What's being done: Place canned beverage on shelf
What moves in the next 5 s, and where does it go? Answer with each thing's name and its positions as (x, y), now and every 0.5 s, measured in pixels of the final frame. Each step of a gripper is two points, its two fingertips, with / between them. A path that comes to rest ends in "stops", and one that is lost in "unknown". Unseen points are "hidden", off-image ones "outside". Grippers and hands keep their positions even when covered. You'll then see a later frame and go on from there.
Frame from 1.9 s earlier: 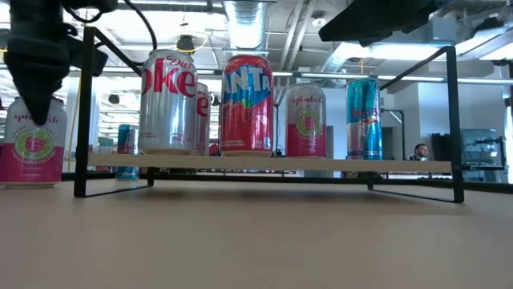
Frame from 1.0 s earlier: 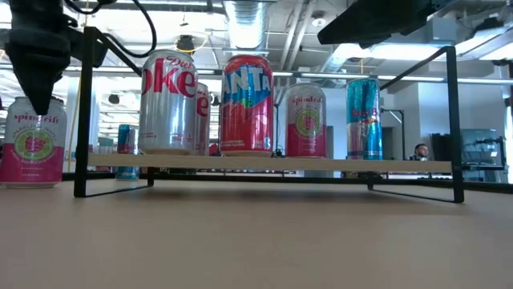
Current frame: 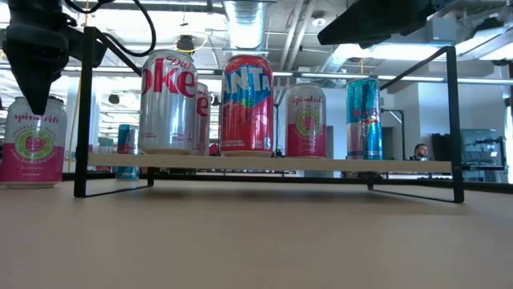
pink and white Spindrift can: (34, 142) (58, 95) (64, 62) (50, 55) hidden (319, 5) (334, 41) (331, 66) (323, 86) (314, 107) (318, 107)
robot's left gripper: (40, 114)/(40, 111) (68, 71)/(73, 60) (75, 45)/(78, 26) (37, 22)/outside outside outside (317, 26)/(320, 0) (306, 66)/(310, 51) (300, 85)/(304, 75) (300, 85)/(304, 72) (303, 85)/(310, 73)
robot's right gripper: (320, 40)/(320, 40) (321, 40)/(320, 41) (323, 45)/(322, 46) (335, 37)/(334, 38) (358, 33)/(357, 34) (409, 44)/(407, 45) (449, 31)/(446, 32) (401, 53)/(399, 54) (384, 62)/(383, 63) stops

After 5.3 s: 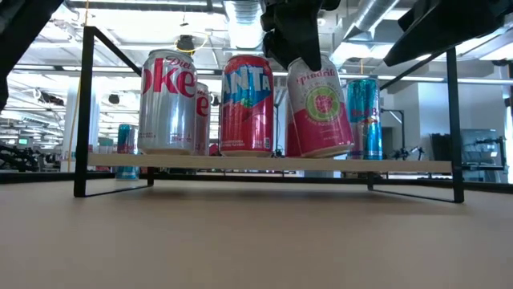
robot's left gripper: (306, 85)/(314, 72) (305, 85)/(314, 73) (304, 86)/(312, 73) (301, 88)/(311, 74) (294, 60)/(304, 32) outside outside outside outside outside outside
robot's right gripper: (386, 62)/(385, 63) (386, 62)/(385, 63) (386, 62)/(385, 63) (386, 62)/(385, 63) (371, 66)/(370, 66) (360, 78)/(360, 78) (358, 63)/(357, 63) (384, 68)/(382, 70) (388, 50)/(386, 52) (379, 63)/(378, 65) (354, 99)/(354, 99)

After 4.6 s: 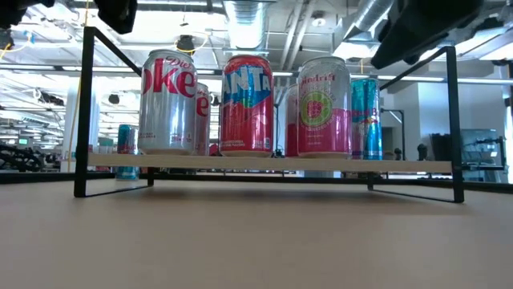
pink and white Spindrift can: (324, 108) (324, 108) (316, 109) (312, 111) stops
slim blue Red Bull can: (127, 153) (127, 153) (127, 153) (127, 153) (127, 153) (127, 153) (127, 153) (127, 153) (127, 153) (127, 153) (135, 127)
robot's left gripper: outside outside outside outside (172, 30)/(167, 5) (156, 78)/(171, 75) (132, 113)/(150, 117) (125, 127)/(143, 131) (124, 129)/(141, 133) (127, 130)/(139, 132) (134, 105)/(145, 106)
robot's right gripper: (373, 65)/(373, 66) (353, 104)/(353, 104) (339, 107)/(339, 108) (345, 112)/(345, 112) (353, 11)/(352, 13) (354, 33)/(354, 35) (359, 38)/(359, 39) stops

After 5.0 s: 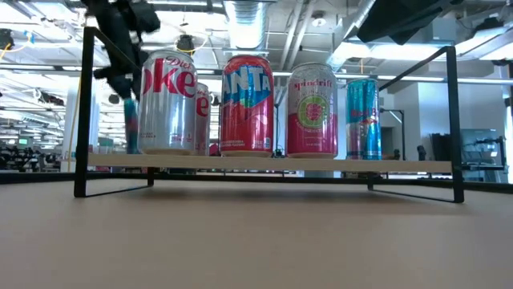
slim blue Red Bull can: (135, 127) (196, 6) (276, 13) (355, 19) (363, 62) (359, 63) (359, 63) (365, 56) (366, 51) (380, 35) (383, 30)
robot's left gripper: (134, 105)/(145, 106) outside outside (325, 1)/outside (334, 39)/(344, 23) (332, 40)/(341, 25) (332, 39)/(341, 24) (334, 34)/(344, 19) (336, 31)/(346, 14) (303, 7)/outside outside
robot's right gripper: (360, 38)/(359, 40) (360, 39)/(359, 40) outside outside outside outside/(374, 10) (361, 31)/(356, 46) (344, 29)/(341, 44) (341, 42)/(338, 49) (366, 13)/(357, 23) (356, 4)/(346, 21)

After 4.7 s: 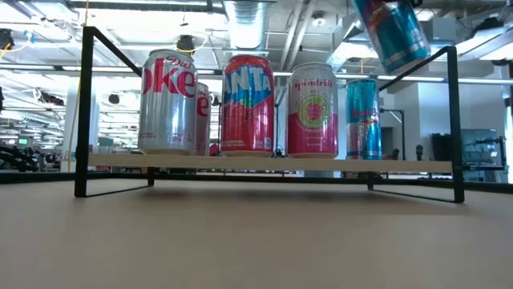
slim blue Red Bull can: (390, 24) (379, 34) (369, 43) (365, 50) (365, 54) (368, 55) (370, 59) (358, 105) (354, 106) (352, 109) (351, 112)
robot's left gripper: outside outside (170, 2)/outside (170, 1)/outside (170, 1)/outside (170, 1)/outside (170, 1)/outside (170, 2)/outside (170, 2)/outside (170, 2)/outside (172, 6)/outside
robot's right gripper: outside/(356, 11) (356, 13)/(346, 29) (352, 18)/(344, 34) (345, 30)/(339, 43) (348, 37)/(342, 48) (352, 39)/(346, 51) (352, 39)/(346, 51) (354, 41)/(347, 53) (350, 46)/(350, 47) (345, 9)/(345, 10) (342, 17)/(340, 25)

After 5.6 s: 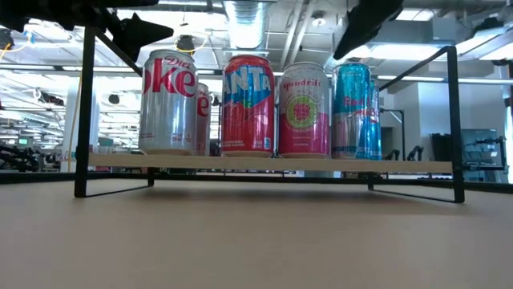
slim blue Red Bull can: (351, 112) (351, 112) (356, 112) (368, 110) (384, 107) (391, 106) (393, 104) (392, 102) (391, 101) (394, 106) (394, 106)
robot's right gripper: (338, 51)/(334, 60) (341, 71)/(337, 78) (344, 76)/(339, 83) (360, 79)/(356, 88) (377, 76)/(370, 88) (386, 72)/(377, 86) (382, 69)/(373, 82) (374, 57)/(367, 72) (380, 71)/(374, 84) stops

